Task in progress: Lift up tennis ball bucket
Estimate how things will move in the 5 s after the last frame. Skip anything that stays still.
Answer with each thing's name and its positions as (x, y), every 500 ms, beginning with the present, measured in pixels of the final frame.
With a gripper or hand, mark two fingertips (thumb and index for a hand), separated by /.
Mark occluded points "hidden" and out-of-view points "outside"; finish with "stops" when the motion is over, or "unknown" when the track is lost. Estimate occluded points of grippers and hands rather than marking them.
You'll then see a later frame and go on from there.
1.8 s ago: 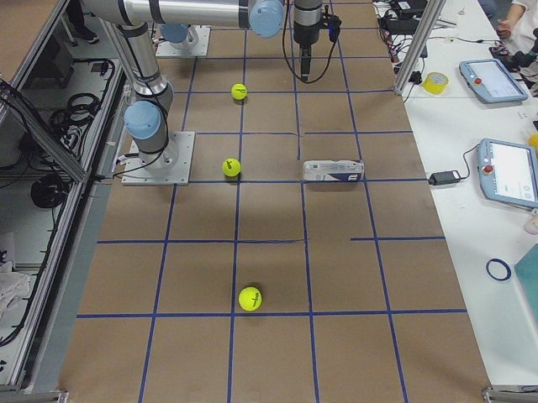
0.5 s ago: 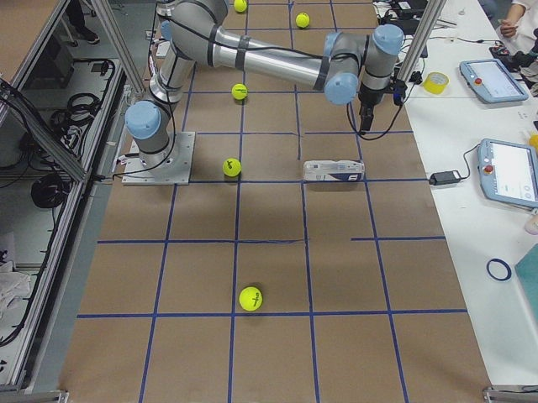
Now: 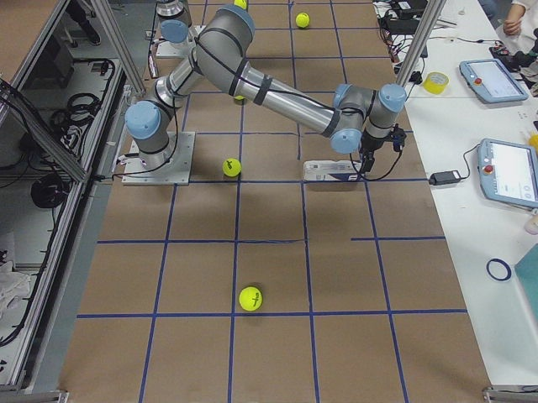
white tennis ball can: (334, 171) (334, 169) (334, 167) (330, 151) (322, 121) (315, 92) (310, 77) (308, 78) stops
left gripper: (364, 175)/(364, 166) (363, 174)/(363, 166) (363, 173)/(362, 166) (352, 153)/(353, 148) (334, 115)/(338, 113) (315, 76)/(322, 78) (304, 56)/(315, 60) (303, 55)/(316, 59) (301, 53)/(317, 58) (301, 53)/(319, 60) (304, 54)/(322, 65)
bystander's hand: outside outside outside outside outside outside (107, 51)/(108, 58) (99, 53)/(99, 61) (92, 56)/(89, 65) (77, 55)/(73, 64) (55, 51)/(51, 58)

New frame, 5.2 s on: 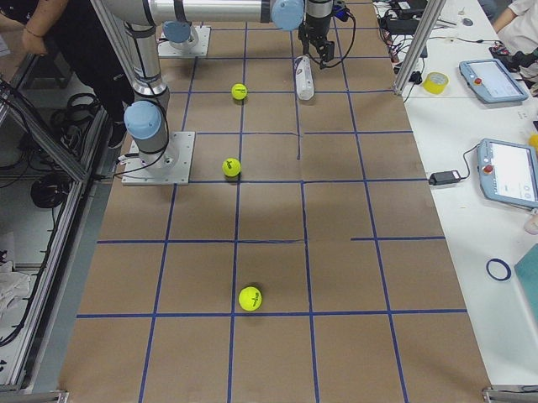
white tennis ball can: (304, 78) (304, 78) (304, 78) (304, 78) (304, 78) (304, 78) (305, 78) (306, 74) (315, 50) (325, 25) (326, 31)
left gripper: (305, 55)/(323, 67) (303, 58)/(308, 57) (302, 60)/(302, 54) (303, 62)/(303, 56) (303, 62)/(303, 56) (303, 62)/(303, 56) (303, 62)/(303, 56) (302, 61)/(302, 55) (301, 58)/(301, 52) stops
right gripper: outside (316, 34)/(315, 29) (316, 41)/(314, 36) (315, 52)/(313, 48) (312, 55)/(309, 51) (309, 58)/(306, 54) (309, 60)/(306, 57) (310, 59)/(307, 56) (319, 36)/(317, 32) (329, 13)/(328, 9) (329, 21)/(328, 16)
bystander's hand: (45, 49)/(40, 55) outside outside outside outside (13, 42)/(11, 48) (45, 52)/(47, 58) (73, 62)/(79, 68) (69, 76)/(75, 83) (65, 90)/(72, 98) (66, 92)/(73, 99)

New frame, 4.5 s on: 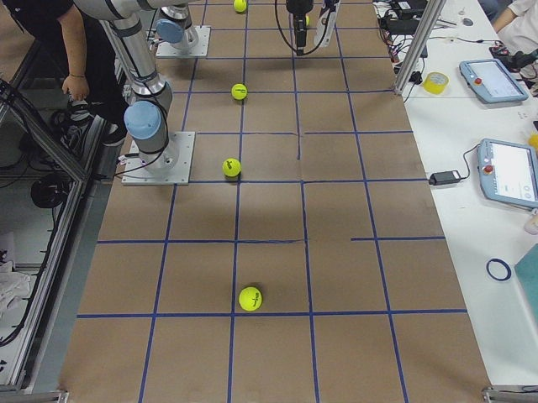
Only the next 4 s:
white tennis ball can: (325, 23) (326, 32) (327, 42) (326, 47) (323, 49) stops
right gripper: (330, 11)/(329, 7) (329, 22)/(328, 17) (329, 33)/(328, 28) (327, 38)/(326, 32) (324, 37)/(324, 31) (321, 36)/(321, 30) outside outside outside
bystander's hand: (65, 92)/(71, 99) (66, 92)/(73, 99) (67, 92)/(74, 100) (71, 93)/(77, 101) (76, 95)/(83, 103) (80, 96)/(87, 105) (70, 86)/(78, 95) (59, 77)/(68, 86) (52, 70)/(61, 80)

